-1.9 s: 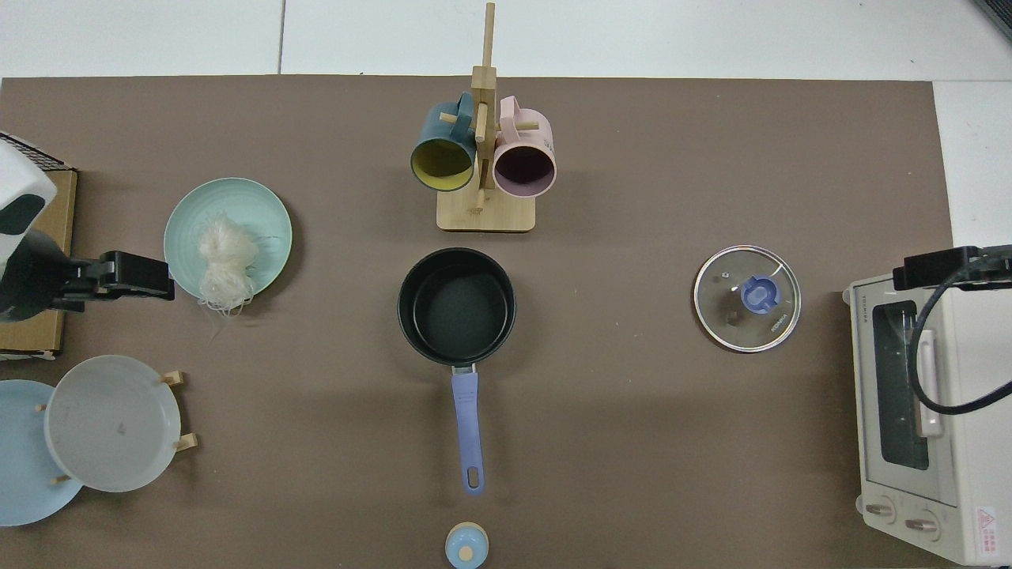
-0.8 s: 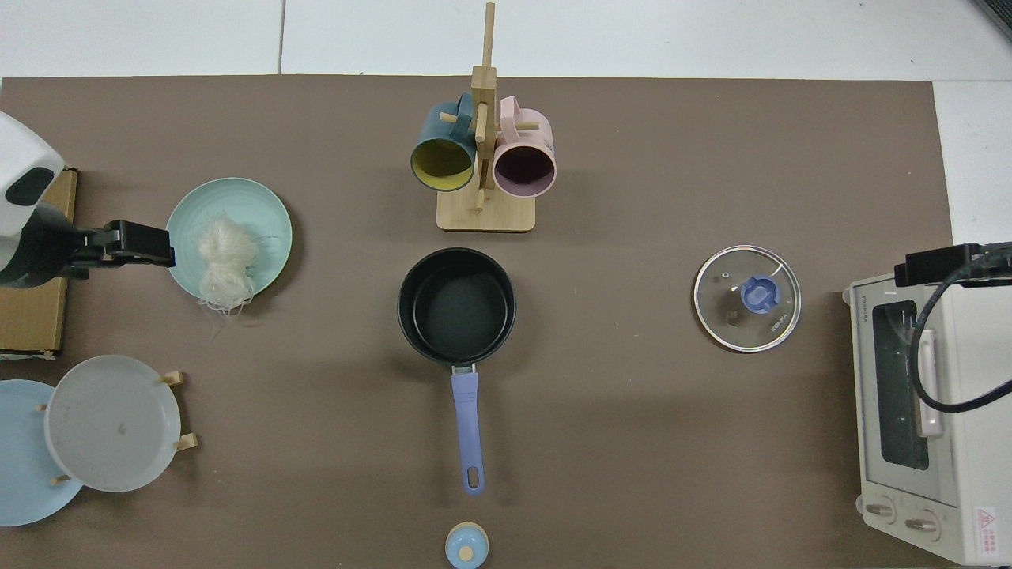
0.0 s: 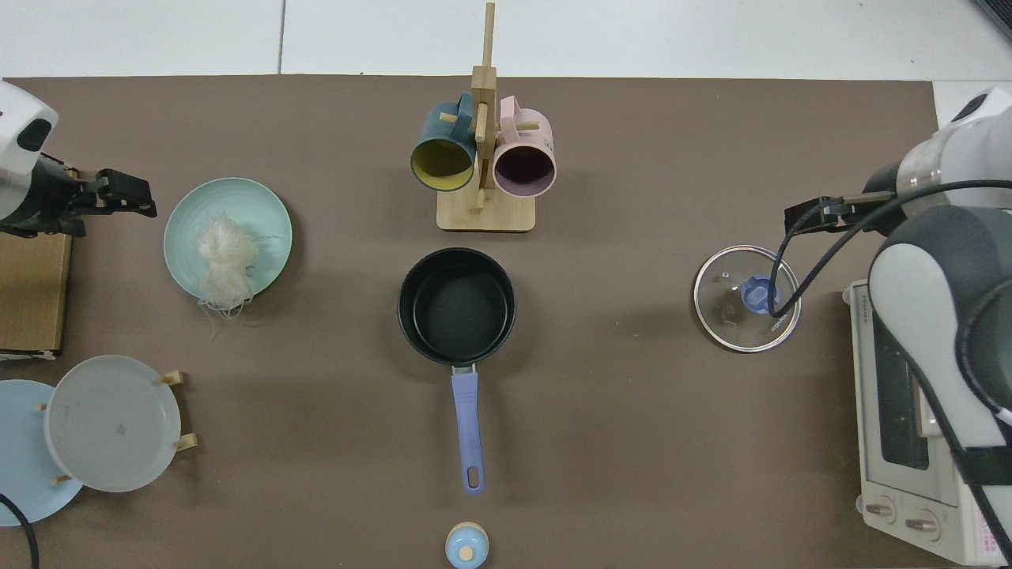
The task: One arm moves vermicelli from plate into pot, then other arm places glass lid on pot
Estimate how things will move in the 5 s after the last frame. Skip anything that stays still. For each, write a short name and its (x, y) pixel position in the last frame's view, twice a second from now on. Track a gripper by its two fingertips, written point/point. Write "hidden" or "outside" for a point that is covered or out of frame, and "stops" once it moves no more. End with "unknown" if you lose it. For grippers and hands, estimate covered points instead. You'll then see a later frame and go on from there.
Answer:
white vermicelli bundle: (226, 262) (226, 262) (226, 262) (226, 264) (199, 266) (179, 286) (294, 316) (396, 343) (452, 343) (457, 334) (455, 323)
glass lid with blue knob: (746, 299) (746, 299) (746, 299) (746, 299) (746, 299) (749, 297) (752, 282) (763, 265) (789, 264) (785, 281) (755, 282)
robot's left gripper: (149, 211)/(82, 230) (211, 220)/(153, 242) (251, 250)/(195, 269) (256, 251)/(208, 269) (222, 244)/(197, 255) (203, 256)/(174, 270) (300, 288)/(269, 302) (417, 310)/(389, 320) (466, 312)/(441, 323) (469, 306)/(446, 317) (479, 297)/(441, 315)
robot's right gripper: (869, 225)/(796, 230) (814, 238)/(750, 242) (789, 271)/(731, 275) (790, 282)/(735, 290) (792, 293)/(737, 304) (787, 301)/(740, 310) (768, 302)/(744, 307) (784, 270)/(758, 276) (814, 278)/(785, 284) (810, 292)/(782, 298) (774, 293)/(745, 300)

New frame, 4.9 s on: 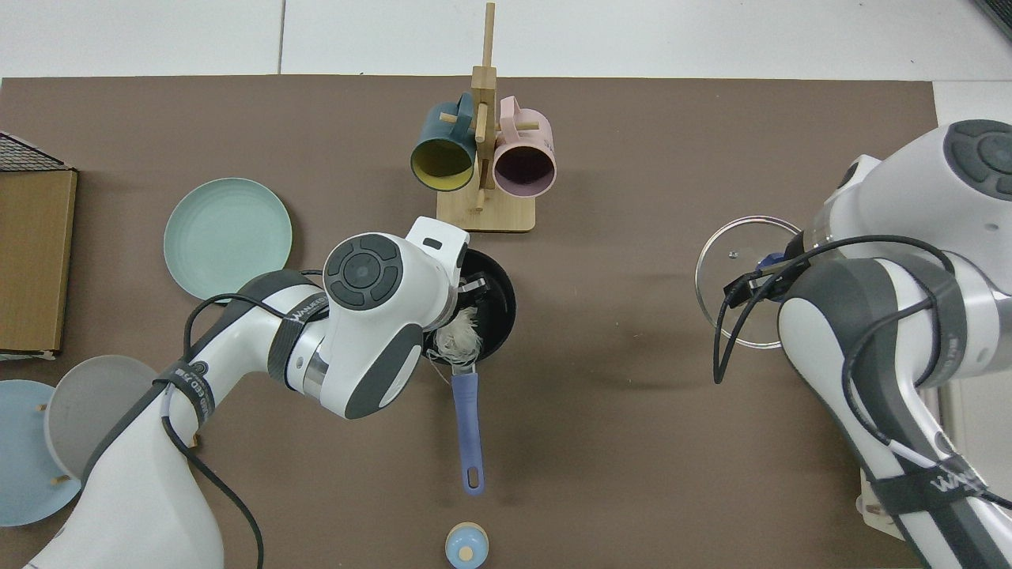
glass lid with blue knob: (761, 281) (730, 283) (663, 301) (539, 326) (463, 319) (456, 304) stops
robot's left gripper: (474, 301)/(443, 316) (453, 264)/(397, 293) (309, 240)/(238, 265) (143, 279)/(59, 295) (149, 286)/(62, 295) stops
robot's right gripper: (781, 292)/(752, 299) (761, 294)/(732, 301) (680, 308)/(650, 312) (549, 344)/(518, 345) (474, 328)/(446, 325) (469, 305)/(443, 301) (475, 311)/(449, 307) (470, 316)/(444, 312) stops

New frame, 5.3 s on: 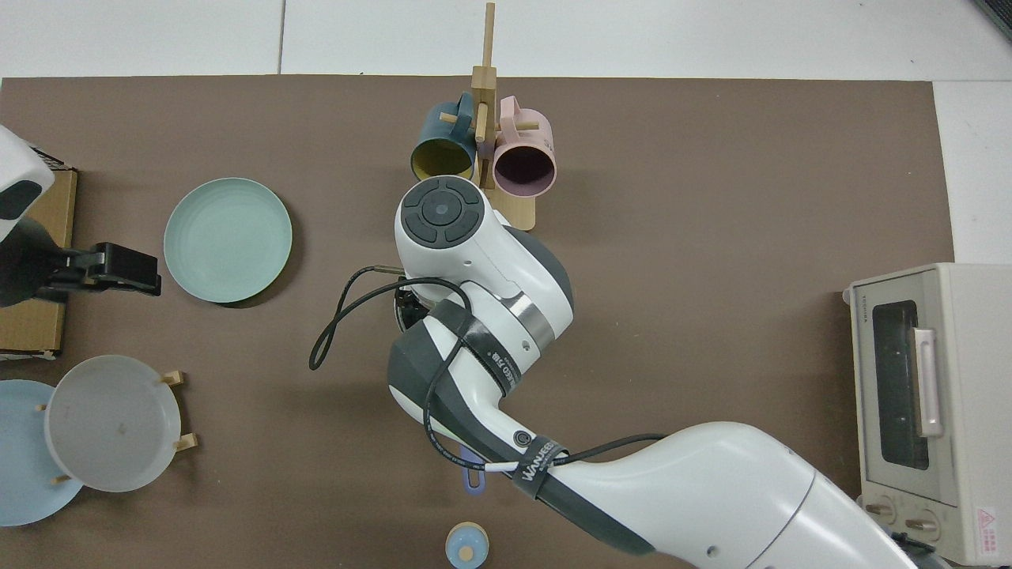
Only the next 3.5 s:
robot's right gripper: (468, 316)/(442, 312) (486, 317)/(427, 306) (485, 297)/(418, 287) (612, 243)/(538, 237) (795, 222)/(712, 217) (926, 220)/(836, 216) outside/(928, 258) (1009, 290)/(922, 284)

